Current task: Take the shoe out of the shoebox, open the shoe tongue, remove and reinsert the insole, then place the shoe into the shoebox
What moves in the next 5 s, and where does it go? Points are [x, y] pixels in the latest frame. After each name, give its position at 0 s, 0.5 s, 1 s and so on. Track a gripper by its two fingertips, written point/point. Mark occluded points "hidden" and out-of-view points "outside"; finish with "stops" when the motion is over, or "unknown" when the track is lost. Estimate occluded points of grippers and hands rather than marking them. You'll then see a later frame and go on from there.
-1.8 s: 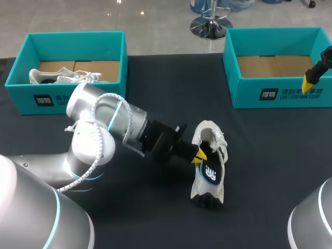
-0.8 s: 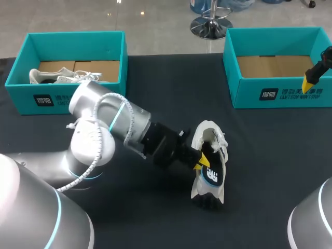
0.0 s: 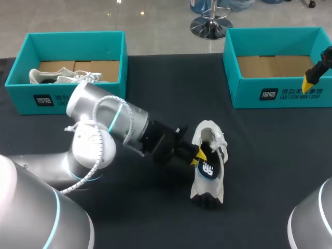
robot's left gripper: [205, 160]/[204, 162] [207, 158]/[200, 169] [208, 165]/[207, 166] [205, 162]/[204, 163] [209, 156]/[201, 167] [205, 167]/[205, 168] [205, 161]/[204, 162] [204, 165]/[202, 168] [208, 155]/[194, 174] [199, 151]/[175, 167] [200, 153]/[175, 163]

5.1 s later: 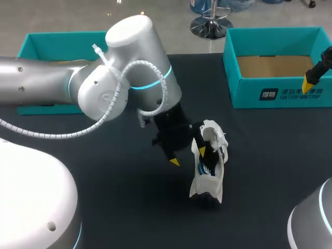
robot's left gripper: [200, 154]/[179, 163] [196, 162]/[195, 163] [202, 168]/[201, 169] [204, 168]/[204, 168] [201, 167]/[200, 167] [200, 170]/[200, 170] [202, 176]/[201, 176] [204, 170]/[204, 170] [204, 175]/[203, 175] [208, 185]/[207, 185] [209, 176]/[209, 176]

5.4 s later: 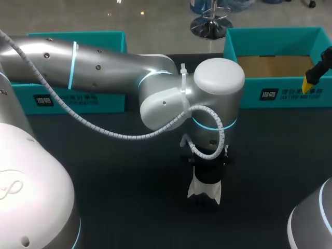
robot's left gripper: [204, 180]/[204, 180] [207, 183]/[207, 183] [210, 171]/[210, 171] [208, 158]/[208, 158] [217, 161]/[202, 162] [224, 160]/[196, 162] [224, 151]/[196, 153] [220, 130]/[194, 129] [205, 147]/[201, 147] [192, 153]/[192, 153] [190, 146]/[177, 154]

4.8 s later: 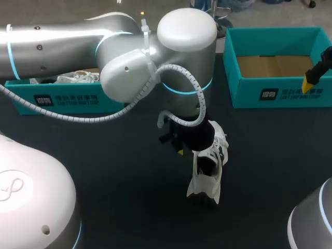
white sneaker with black logo: [207, 164] [207, 164] [207, 164] [207, 164] [207, 164] [207, 164] [207, 165] [205, 161] [201, 143] [197, 122] [191, 109]
black insole with blue edge: [207, 164] [207, 164] [207, 164] hidden hidden hidden hidden hidden hidden hidden [189, 111]
robot's left gripper: [188, 148]/[181, 151] [192, 141]/[171, 159] [189, 157]/[180, 183] [195, 168]/[195, 191] [208, 175]/[207, 198] [207, 176]/[203, 200] [204, 183]/[201, 198] [203, 189]/[202, 192] [196, 171]/[195, 174] [190, 145]/[189, 148] [183, 140]/[181, 142]

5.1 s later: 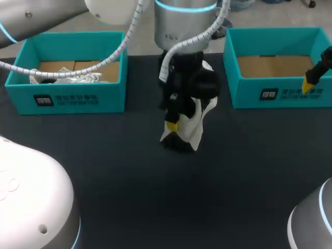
white sneaker with black logo: [190, 106] [154, 86] [133, 74] [124, 66] [96, 46] [56, 33] [53, 29] [52, 30] [52, 32] [53, 36] [60, 47]
black insole with blue edge: [189, 111] [151, 90] [130, 77] [121, 70] [108, 56] hidden hidden hidden hidden hidden hidden
robot's left gripper: [175, 129]/[174, 131] [121, 90]/[118, 90] [88, 68]/[85, 68] [87, 68]/[84, 68] [51, 39]/[47, 39] [8, 28]/[5, 28] [6, 23]/[3, 23] [7, 21]/[4, 21] [1, 20]/outside [10, 26]/[7, 25] [22, 38]/[19, 37]

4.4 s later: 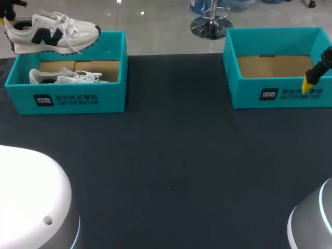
white sneaker with black logo: [51, 34] [59, 45] [65, 55] [68, 60] [71, 66] stops
black insole with blue edge: hidden hidden [63, 59] [65, 65] [67, 70] stops
robot's left gripper: [8, 24]/[5, 24] [20, 35]/[17, 35] [28, 47]/[26, 46] [33, 56]/[31, 55] [38, 59]/[31, 57] [39, 42]/[15, 39] [27, 43]/outside [26, 44]/outside [27, 52]/outside [39, 72]/[13, 72] [46, 77]/[22, 78]

